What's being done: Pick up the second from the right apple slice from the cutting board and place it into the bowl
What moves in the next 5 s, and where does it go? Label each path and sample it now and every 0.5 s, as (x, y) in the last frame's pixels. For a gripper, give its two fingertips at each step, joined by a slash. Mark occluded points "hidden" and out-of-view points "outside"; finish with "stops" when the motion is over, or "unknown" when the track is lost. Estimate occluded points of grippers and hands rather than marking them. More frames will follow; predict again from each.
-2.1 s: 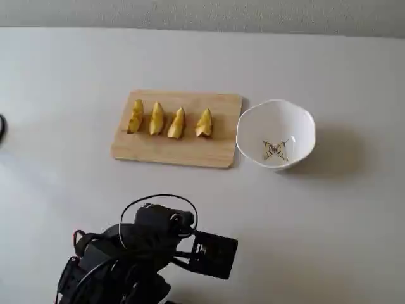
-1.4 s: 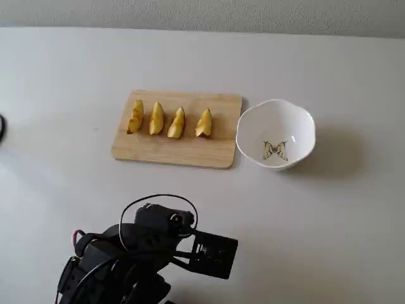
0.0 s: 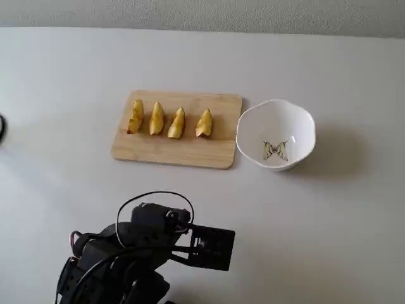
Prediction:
apple slice with red skin: (177, 123) (177, 123) (177, 123) (177, 123) (177, 123) (177, 123) (189, 118) (218, 102) (247, 86) (271, 84) (281, 116)
gripper: (188, 222)/(188, 222) (201, 203)/(197, 194) (201, 156)/(178, 135) (187, 126)/(165, 110) (181, 124)/(161, 110) (189, 128)/(170, 113) (190, 128)/(184, 123) (184, 123)/(179, 118) (198, 72)/(193, 63) (281, 94)/(279, 83) (286, 107)/(280, 73)

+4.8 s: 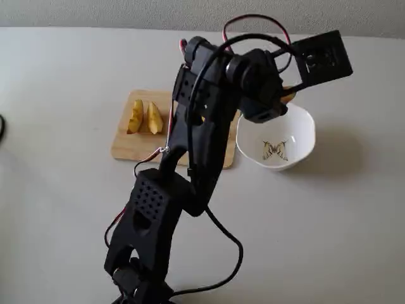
apple slice with red skin: (283, 96) (277, 147) stops
gripper: (283, 103)/(281, 92) (282, 108)/(275, 64) (144, 62)/(135, 41) (124, 174)/(123, 174) (159, 201)/(159, 201) (173, 214)/(173, 214) (181, 219)/(181, 219) stops

